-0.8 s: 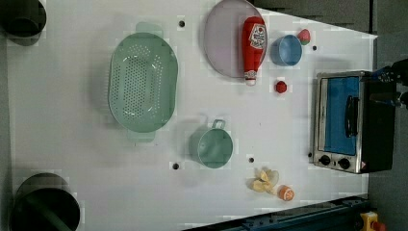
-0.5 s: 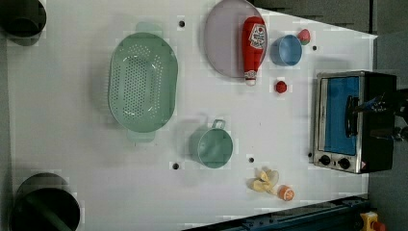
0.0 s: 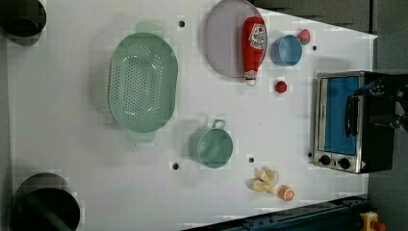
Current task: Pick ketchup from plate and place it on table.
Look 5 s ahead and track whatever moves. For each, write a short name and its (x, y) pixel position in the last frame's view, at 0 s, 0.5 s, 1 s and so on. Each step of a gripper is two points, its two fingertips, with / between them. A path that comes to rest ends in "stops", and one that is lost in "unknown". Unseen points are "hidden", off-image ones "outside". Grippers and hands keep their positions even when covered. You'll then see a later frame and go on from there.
red ketchup bottle: (254, 48) (254, 48) (254, 48) (254, 48) (253, 47) (253, 45) (255, 42) (261, 43) (305, 52) (338, 74) (304, 107)
black robot gripper: (354, 93)/(370, 121) (314, 87)/(333, 109) (283, 77)/(303, 93) (265, 63)/(285, 74) (252, 56)/(270, 64) (244, 51)/(260, 57) (244, 47)/(255, 51) (249, 47)/(259, 51) (292, 56)/(302, 59) (324, 78)/(335, 80) (292, 110)/(302, 113)

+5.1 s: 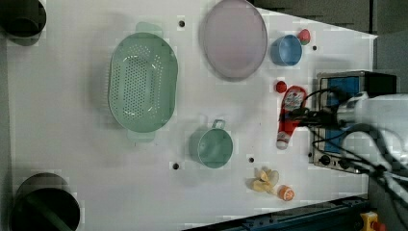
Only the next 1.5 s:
red ketchup bottle: (291, 115) (273, 119) (271, 119) (268, 120)
black robot gripper: (279, 118)/(289, 122) (263, 119)/(273, 124) (287, 107)/(301, 118) (312, 94)/(330, 113)

